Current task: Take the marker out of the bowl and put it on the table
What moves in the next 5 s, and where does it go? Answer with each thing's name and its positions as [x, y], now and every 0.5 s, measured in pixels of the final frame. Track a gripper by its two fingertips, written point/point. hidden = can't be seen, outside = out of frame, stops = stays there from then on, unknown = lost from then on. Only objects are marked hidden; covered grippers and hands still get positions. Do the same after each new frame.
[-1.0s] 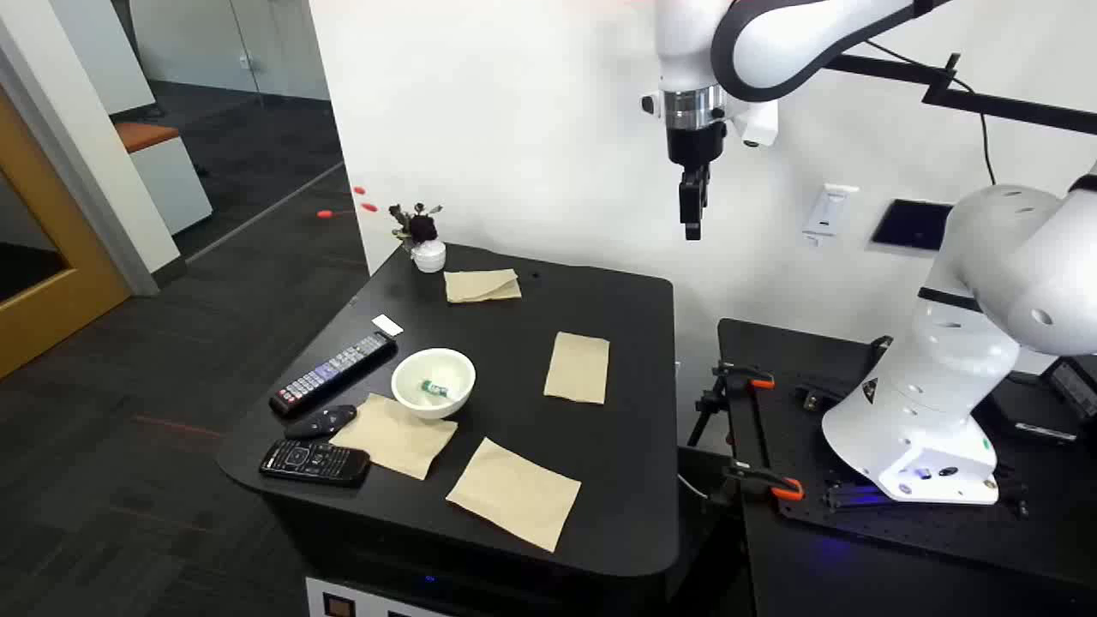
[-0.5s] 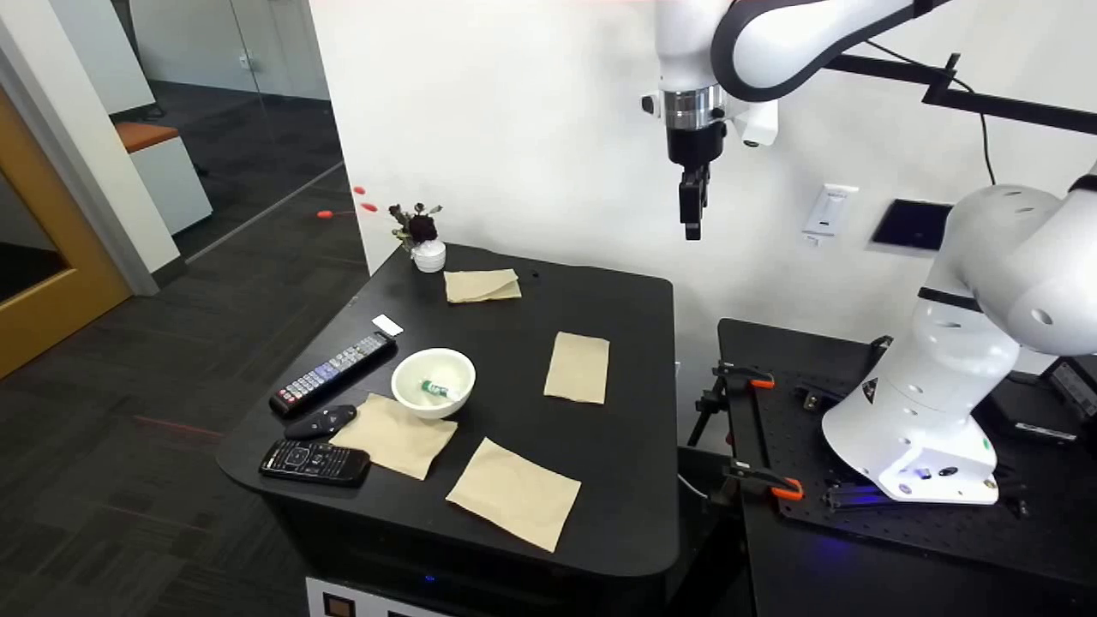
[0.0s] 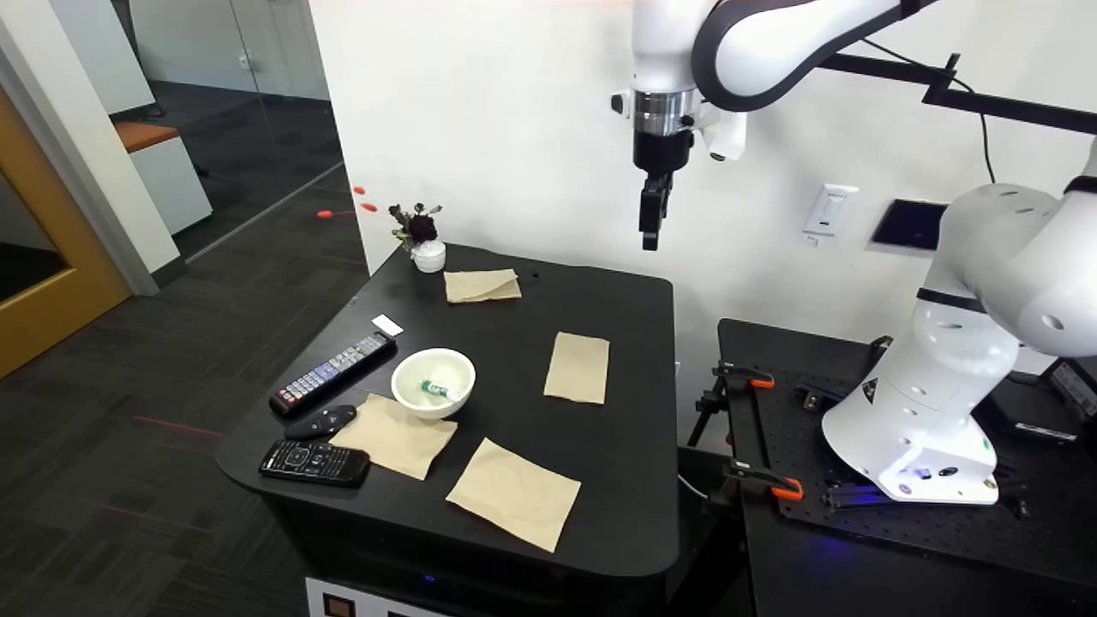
green and white marker: [437, 389] [437, 389] [437, 389] [437, 389] [437, 389] [437, 389] [437, 389] [437, 389] [435, 388] [432, 385] [418, 353]
gripper: [658, 217]/[651, 247] [571, 258]/[549, 291] [522, 300]/[486, 332] [493, 319]/[452, 348] [480, 332]/[439, 360] [474, 351]/[432, 378] [465, 361]/[422, 388] [455, 373]/[423, 392] [452, 381]/[429, 395] [442, 383]/[432, 388] [420, 356]/[410, 361]

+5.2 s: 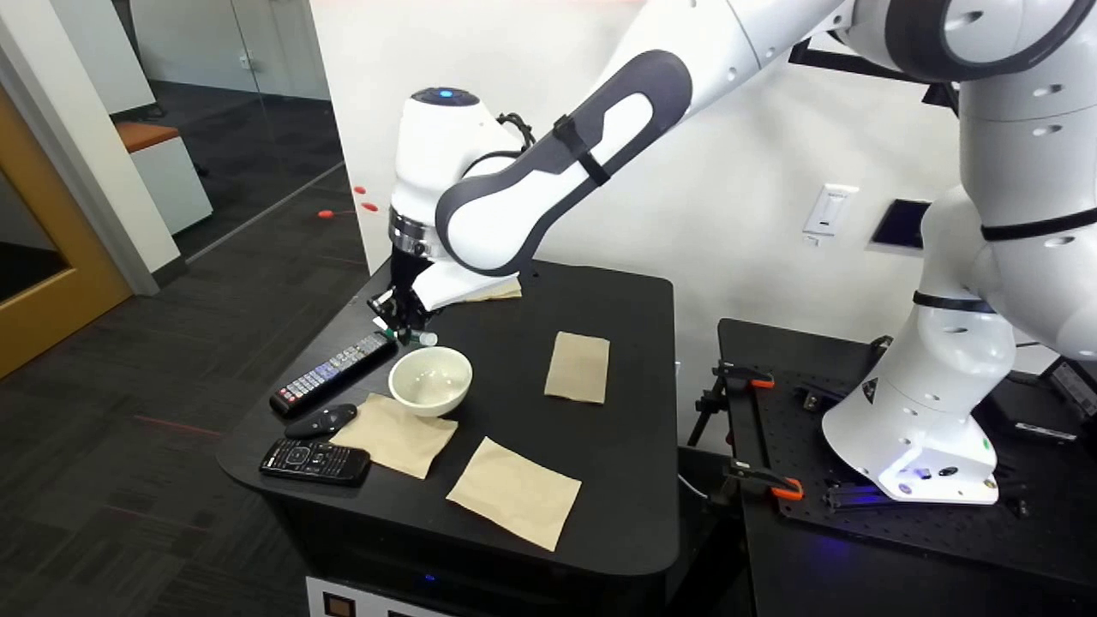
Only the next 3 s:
green and white marker: [411, 334] [446, 294] [474, 281] [494, 312] [506, 332] stops
gripper: [415, 335]/[405, 339] [447, 267]/[438, 270] [480, 280]/[473, 285] [499, 316]/[493, 322] [513, 322]/[501, 334] [515, 293]/[486, 317] [508, 280]/[478, 304]

